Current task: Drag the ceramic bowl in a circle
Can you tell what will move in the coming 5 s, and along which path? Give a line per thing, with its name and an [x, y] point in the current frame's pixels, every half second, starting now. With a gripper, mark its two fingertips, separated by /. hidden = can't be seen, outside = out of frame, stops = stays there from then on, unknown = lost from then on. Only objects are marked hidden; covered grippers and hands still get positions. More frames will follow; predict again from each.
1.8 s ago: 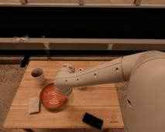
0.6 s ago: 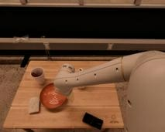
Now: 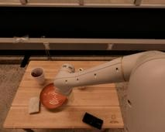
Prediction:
orange ceramic bowl: [54, 96] [54, 96] [54, 96] [54, 96] [53, 95] [59, 95] [61, 98] [55, 106] [46, 112] [39, 109] [43, 103]
beige rectangular sponge: [34, 105] [34, 105] [34, 105] [34, 105] [34, 105] [34, 105] [34, 105] [34, 105] [32, 104] [28, 102] [28, 100]
robot's right gripper: [71, 101]/[55, 92] [71, 101]/[55, 92] [70, 102]/[54, 94] [68, 105]/[53, 98] [63, 104]/[58, 101] [68, 102]/[68, 101] [74, 105]/[73, 104] [68, 115]/[66, 114] [58, 117]/[57, 117] [51, 113]/[50, 113] [55, 105]/[53, 105]

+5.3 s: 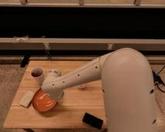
orange ceramic bowl: [45, 99] [54, 99] [63, 102] [57, 110] [46, 114] [39, 111] [42, 106] [48, 100] [56, 101] [56, 106] [52, 106]
robot's right gripper: [58, 103]/[57, 102] [65, 102]/[64, 102] [75, 106]/[74, 105] [71, 114]/[70, 114] [61, 117]/[60, 117] [52, 114]/[51, 114] [55, 106]/[54, 106] [60, 101]/[59, 101] [69, 104]/[67, 103] [74, 112]/[62, 107] [72, 113]/[55, 106]

